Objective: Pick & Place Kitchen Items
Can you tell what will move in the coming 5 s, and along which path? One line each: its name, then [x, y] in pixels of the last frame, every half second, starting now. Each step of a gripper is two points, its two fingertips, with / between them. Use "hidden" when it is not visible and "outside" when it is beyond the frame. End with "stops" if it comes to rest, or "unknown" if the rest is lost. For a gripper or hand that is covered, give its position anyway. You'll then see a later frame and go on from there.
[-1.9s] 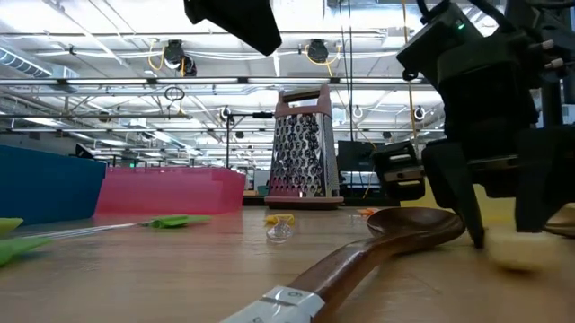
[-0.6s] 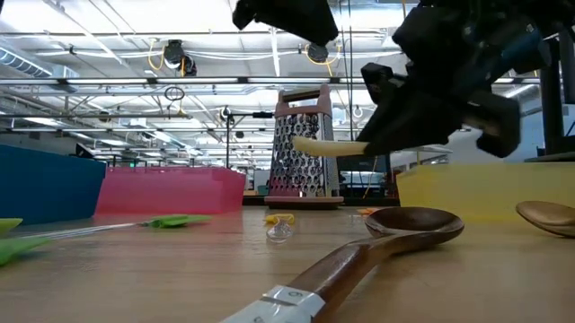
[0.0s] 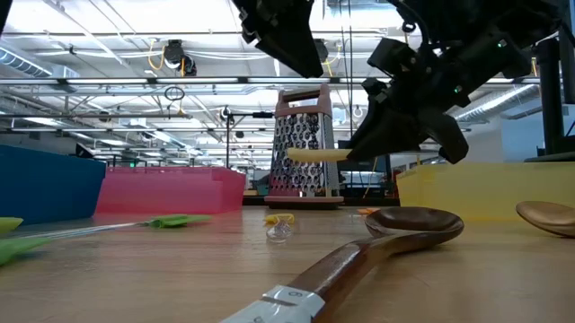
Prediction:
wooden-handled metal utensil: [339, 156] [324, 130] [320, 122] [318, 114] [318, 120] [299, 136] [237, 110] [221, 102] [158, 122] [173, 162] hidden
robot's left gripper: [313, 75]/[322, 73] [299, 119]/[307, 122] [302, 123]/[308, 125] [303, 125]/[306, 126] [297, 129]/[301, 130] [256, 135]/[258, 138] [188, 105]/[189, 110] [181, 92]/[180, 96] [136, 120]/[135, 124] [159, 157]/[157, 162] [160, 162]/[160, 167]
robot's right gripper: [347, 159]/[345, 156] [331, 134]/[329, 131] [327, 123]/[325, 121] [322, 118]/[320, 117] [325, 122]/[321, 118] [335, 94]/[327, 88] [360, 72]/[342, 72] [359, 70]/[341, 71] [357, 66]/[340, 67] stops

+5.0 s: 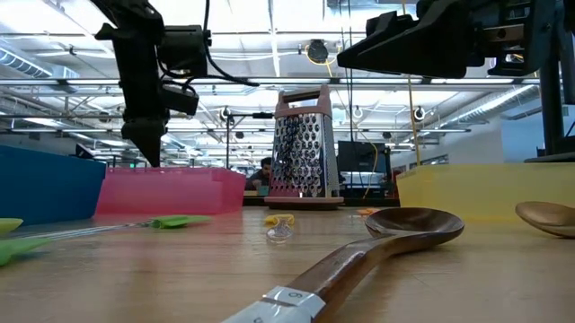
robot's left gripper: [160, 162]/[160, 167] [186, 161]/[188, 163] [227, 136]/[233, 133] [232, 104]/[237, 96] [218, 164]/[226, 157] [201, 204]/[206, 201] [193, 213]/[205, 209] [202, 234]/[216, 230] [184, 214]/[197, 207] [167, 216]/[184, 211] [160, 216]/[179, 210]
robot's right gripper: [356, 62]/[338, 63] [347, 58]/[332, 59] [336, 93]/[331, 95] [341, 103]/[334, 105] [341, 102]/[334, 105] [341, 103]/[334, 105] [341, 103]/[334, 105] [342, 105]/[335, 107] [342, 106]/[335, 108] stops

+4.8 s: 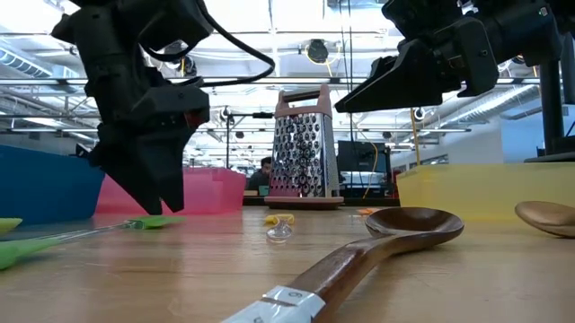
green spatula with clear handle: [107, 229] [106, 229] [106, 229] [106, 221] [108, 201] [109, 181] [75, 125] [49, 86] hidden hidden hidden
robot's left gripper: [163, 216]/[181, 210] [162, 215]/[183, 207] [158, 232]/[180, 228] [161, 231]/[176, 228] [173, 229]/[174, 228] [203, 177]/[204, 177] [136, 90]/[137, 90] [47, 114]/[48, 115] [36, 195]/[40, 196] stops

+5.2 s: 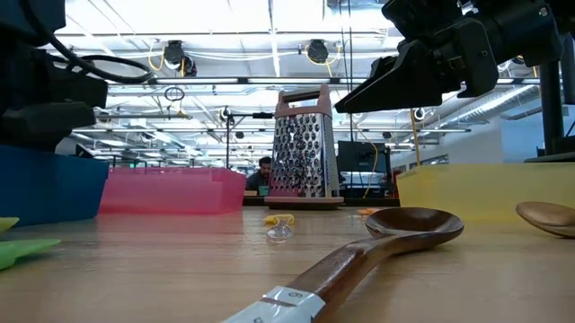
green spatula with clear handle: [18, 251] [18, 251] [18, 251] [18, 251] [18, 251] [18, 251] [18, 251] [21, 252] [34, 258] stops
blue plastic bin: [47, 186] [47, 186] [47, 186] [47, 186] [47, 186] [47, 186] [47, 186] [54, 179] [91, 147] [106, 171] [115, 186]
robot's left gripper: [33, 196]/[35, 198] [42, 191]/[46, 192] [31, 190]/[48, 197] [14, 164]/[30, 169] [121, 106]/[137, 98] [122, 96]/[145, 69] [13, 85]/[59, 45] outside outside [38, 197]/[74, 182] [82, 102]/[109, 85]
robot's right gripper: [344, 110]/[337, 111] [344, 110]/[337, 111] [344, 110]/[337, 111] [344, 110]/[337, 111] [347, 116]/[339, 117] [357, 123]/[349, 123] [353, 112]/[344, 108] [351, 107]/[343, 105] [351, 106]/[343, 105] stops

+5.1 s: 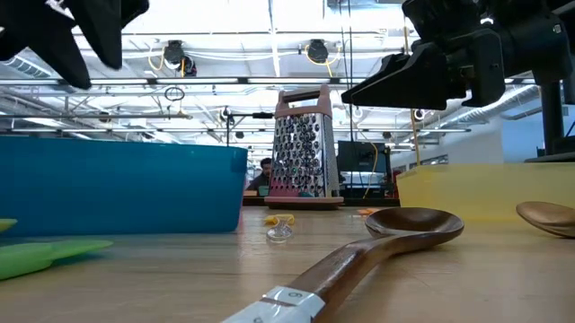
green spatula with clear handle: [38, 257] [38, 257] [38, 257] [38, 257] [38, 257] [38, 256] [39, 256] [40, 256] [40, 260] [29, 255] [13, 244]
robot's left gripper: [86, 85]/[113, 63] outside outside outside [32, 163]/[57, 152] [17, 167]/[69, 165] outside/[18, 290] [6, 292]/[32, 298] [46, 285]/[46, 285] [10, 264]/[27, 268] outside
robot's right gripper: [350, 102]/[342, 102] [351, 104]/[342, 104] [351, 106]/[343, 105] [350, 102]/[342, 100] [368, 87]/[347, 88] [384, 129]/[359, 122] [385, 130]/[360, 123] [391, 142]/[365, 136] stops

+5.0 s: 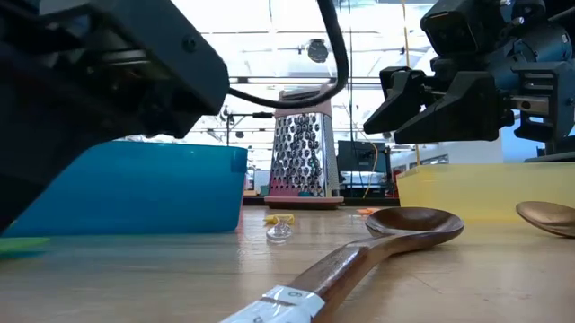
green spatula with clear handle: [13, 244] hidden hidden hidden hidden [176, 104] hidden hidden hidden hidden hidden
robot's left gripper: outside outside outside outside [173, 57]/[179, 55] [218, 105]/[222, 105] [202, 139]/[205, 139] [96, 183]/[101, 190] [96, 166]/[104, 177] [165, 85]/[178, 88] [187, 87]/[201, 89]
robot's right gripper: [390, 141]/[364, 133] [390, 140]/[364, 133] [390, 141]/[364, 133] [389, 140]/[364, 133] [389, 139]/[363, 132] [391, 143]/[365, 135] [401, 155]/[374, 147] [401, 156]/[375, 150] [393, 140]/[369, 135] [363, 110]/[341, 110] [346, 157]/[345, 150]

